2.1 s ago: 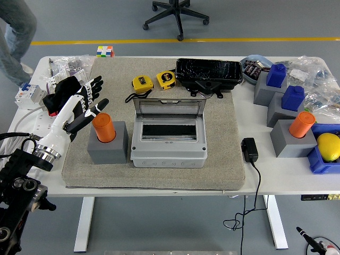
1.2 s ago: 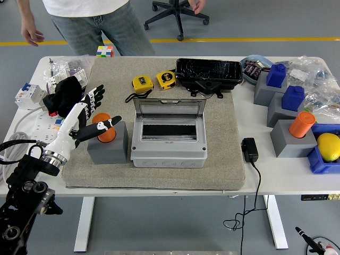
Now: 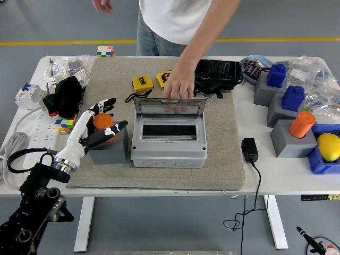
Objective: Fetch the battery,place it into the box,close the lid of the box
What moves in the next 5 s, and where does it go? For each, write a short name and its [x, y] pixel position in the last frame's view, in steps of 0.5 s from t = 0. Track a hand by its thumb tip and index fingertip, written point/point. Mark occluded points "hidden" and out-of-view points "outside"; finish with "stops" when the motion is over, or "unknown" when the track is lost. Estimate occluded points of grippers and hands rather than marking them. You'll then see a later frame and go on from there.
orange cylindrical battery: [105, 127] [104, 128] [104, 128] [105, 129] [106, 130] [106, 130] [106, 130] [105, 131] [102, 132] [99, 130] [95, 119]
left robot hand: [126, 123]/[115, 99] [126, 124]/[114, 102] [126, 124]/[117, 108] [127, 123]/[118, 113] [129, 122]/[121, 113] [129, 123]/[120, 115] [129, 123]/[119, 119] [131, 129]/[118, 121] [129, 130]/[115, 121] [128, 126]/[111, 120] [126, 116]/[109, 109]

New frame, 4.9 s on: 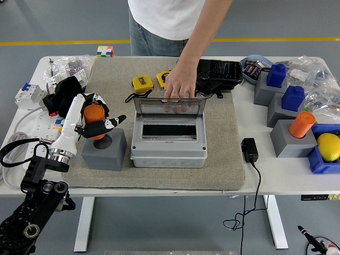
orange cylindrical battery: [96, 122] [95, 107] [105, 110] [138, 125] [166, 137] [178, 134] [178, 129] [178, 125] [181, 127] [181, 121] [178, 123]
left robot hand: [125, 117]/[108, 110] [127, 112]/[112, 102] [135, 119]/[123, 107] [164, 140]/[156, 121] [186, 154]/[182, 135] [195, 151]/[194, 131] [198, 145]/[194, 124] [198, 141]/[195, 120] [202, 141]/[198, 123] [203, 135]/[197, 120] [200, 137]/[195, 120]
human hand on the left: outside outside [130, 7]/[129, 13] [131, 14]/[129, 20] [130, 15]/[129, 21] [129, 15]/[128, 21] [129, 14]/[128, 20] [128, 14]/[127, 20] [127, 15]/[126, 22] stops
human hand on the right: [167, 92]/[167, 110] [167, 92]/[167, 110] [166, 91]/[167, 110] [166, 90]/[167, 110] [166, 90]/[167, 110] [166, 90]/[166, 110] [164, 87]/[165, 106] [163, 86]/[164, 104] [159, 85]/[164, 102] stops

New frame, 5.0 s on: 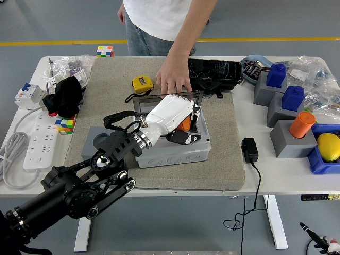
orange cylindrical battery: [178, 123] [176, 123] [176, 125] [176, 126] [178, 125] [183, 127] [182, 130] stops
tinted transparent box lid: [168, 104] [167, 103] [167, 103] [167, 103] [167, 102] [167, 101] [167, 101] [167, 101] [167, 101] [169, 106] [170, 121]
left robot hand: [200, 137]/[195, 120] [197, 135]/[192, 119] [201, 138]/[193, 120] [208, 142]/[195, 119] [212, 139]/[198, 115] [215, 130]/[209, 102] [217, 118]/[207, 76] [189, 95]/[178, 60] [163, 104]/[150, 87] [165, 112]/[153, 99] [168, 141]/[156, 123]

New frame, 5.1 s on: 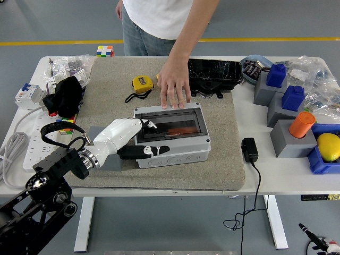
left robot hand: [169, 148]/[156, 128] [164, 134]/[155, 117] [110, 67]/[111, 52] [52, 47]/[74, 37] [51, 55]/[69, 47] [69, 69]/[71, 61] [69, 74]/[73, 69] [74, 75]/[80, 71] [78, 76]/[86, 71] [77, 74]/[86, 71] [76, 73]/[84, 69]
right robot hand: [300, 224]/[325, 254] [299, 223]/[325, 254] [297, 225]/[323, 254] [297, 226]/[323, 254] [297, 227]/[323, 254] [297, 230]/[322, 254] [296, 238]/[321, 254] [297, 245]/[322, 254] [296, 244]/[322, 254] [296, 241]/[322, 254] [296, 239]/[322, 254]
human hand on the right: [159, 87]/[164, 108] [78, 48]/[77, 59] outside outside outside outside outside outside outside outside outside

